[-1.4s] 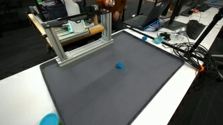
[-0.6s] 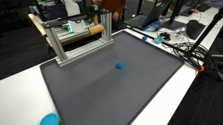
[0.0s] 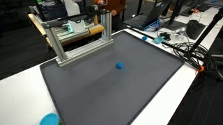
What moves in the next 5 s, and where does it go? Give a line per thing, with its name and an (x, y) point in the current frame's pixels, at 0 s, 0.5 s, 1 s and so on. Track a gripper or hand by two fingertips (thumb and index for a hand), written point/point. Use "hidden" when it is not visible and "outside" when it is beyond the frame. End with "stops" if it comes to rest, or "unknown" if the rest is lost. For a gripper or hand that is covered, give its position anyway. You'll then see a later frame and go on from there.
hand on the right: (112, 12)/(113, 16) (112, 14)/(113, 17) (113, 15)/(114, 18) stops
gripper: outside outside outside outside (88, 5)/(101, 3) (88, 6)/(101, 5) (87, 5)/(100, 4) (88, 5)/(101, 3) (89, 6)/(101, 5) (89, 10)/(100, 8) (89, 10)/(99, 9)

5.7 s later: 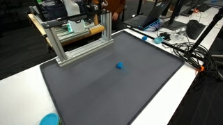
wooden roller: (97, 27) (97, 27) (97, 26) (99, 25) (102, 26) (107, 31) (117, 41) (123, 49) (123, 53) (122, 56) (119, 58)
gripper: (91, 12)/(100, 10) (92, 12)/(99, 11) (92, 12)/(97, 11) (95, 9)/(100, 8) (96, 10)/(102, 9) (103, 11)/(109, 11) (118, 18)/(125, 17) (121, 33)/(128, 31) (120, 38)/(126, 37) (119, 42)/(126, 41) (117, 44)/(124, 43)

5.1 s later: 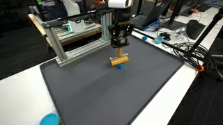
white VR controller: hidden (105, 1) (104, 2) (102, 3) (100, 6) (102, 4) (104, 3) (105, 6) (105, 5) (105, 0) hidden
hand on the left: outside (103, 1)/(105, 4) (102, 2)/(104, 5) (100, 3)/(102, 6) (98, 5)/(100, 9) (100, 4)/(101, 7) (102, 3)/(103, 6) (102, 6)/(104, 9) (102, 5)/(104, 8) (102, 1)/(104, 4) outside
gripper: (117, 45)/(124, 43) (117, 46)/(124, 44) (117, 46)/(124, 45) (117, 46)/(123, 45) (119, 38)/(126, 36) (119, 42)/(125, 40) (119, 45)/(126, 44) (120, 47)/(127, 46) (120, 48)/(126, 47) (119, 48)/(125, 47) (120, 46)/(126, 44)

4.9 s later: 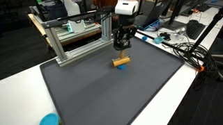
wooden roller: (121, 59) (120, 59) (120, 60) (121, 61) (121, 62) (122, 62) (122, 63) (124, 65) (125, 67) (130, 71) (126, 64)
white VR controller: hidden hidden (106, 1) (106, 4) (107, 8) (106, 8) (105, 5) (105, 5) (106, 6) hidden hidden
hand on the left: outside (102, 0)/(102, 3) (103, 1)/(104, 5) (103, 4)/(105, 8) (104, 8)/(105, 11) (103, 8)/(105, 11) (102, 6)/(104, 9) (102, 5)/(104, 9) (103, 6)/(104, 9) outside (103, 0)/(104, 2)
gripper: (120, 47)/(126, 45) (118, 46)/(125, 44) (118, 49)/(125, 47) (119, 49)/(126, 48) (121, 50)/(127, 49) (121, 51)/(128, 50) (121, 52)/(128, 51) (121, 52)/(128, 51) (123, 54)/(130, 53) (126, 58)/(134, 56) (124, 51)/(132, 49)

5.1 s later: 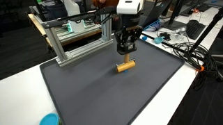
wooden roller: (126, 64) (123, 64) (121, 63) (117, 60) (118, 52) (117, 43) (115, 43) (118, 46) (122, 50) (124, 55) (124, 59)
white VR controller: hidden (108, 1) (108, 2) hidden hidden hidden hidden (100, 2) (103, 1) (105, 1) (105, 2)
hand on the left: (103, 0)/(104, 2) (105, 1)/(106, 5) (105, 3)/(106, 6) outside outside outside outside (99, 2)/(100, 6) (101, 2)/(102, 5) stops
gripper: (124, 51)/(131, 48) (123, 51)/(129, 49) (121, 51)/(126, 49) (116, 49)/(121, 47) (120, 43)/(124, 40) (120, 24)/(121, 20) (116, 28)/(116, 23) (123, 31)/(120, 27) (126, 36)/(121, 32) (129, 42)/(124, 39) (128, 45)/(123, 42)

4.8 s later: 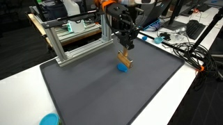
wooden roller: (125, 58) (123, 61) (123, 62) (123, 63) (123, 63) (124, 63) (129, 61) (130, 60) (126, 62) (125, 63) (123, 65)
white VR controller: (104, 2) (107, 3) (108, 5) (109, 8) (109, 9) (110, 9) (108, 7) (105, 0) (106, 1) (106, 3) (106, 6)
hand on the left: (101, 2)/(102, 6) (104, 3)/(105, 7) (105, 5)/(106, 9) (106, 8)/(107, 11) (107, 9)/(108, 12) (107, 9)/(108, 12) (106, 7)/(107, 11) (102, 0)/(102, 3) (103, 1)/(104, 4) (103, 3)/(104, 7) (103, 5)/(104, 9)
gripper: (128, 45)/(124, 41) (127, 49)/(122, 45) (126, 52)/(122, 48) (127, 52)/(122, 48) (128, 52)/(123, 48) (129, 52)/(124, 48) (133, 50)/(128, 46) (132, 50)/(128, 46) (127, 51)/(123, 46) (126, 53)/(122, 49) (124, 54)/(121, 49)

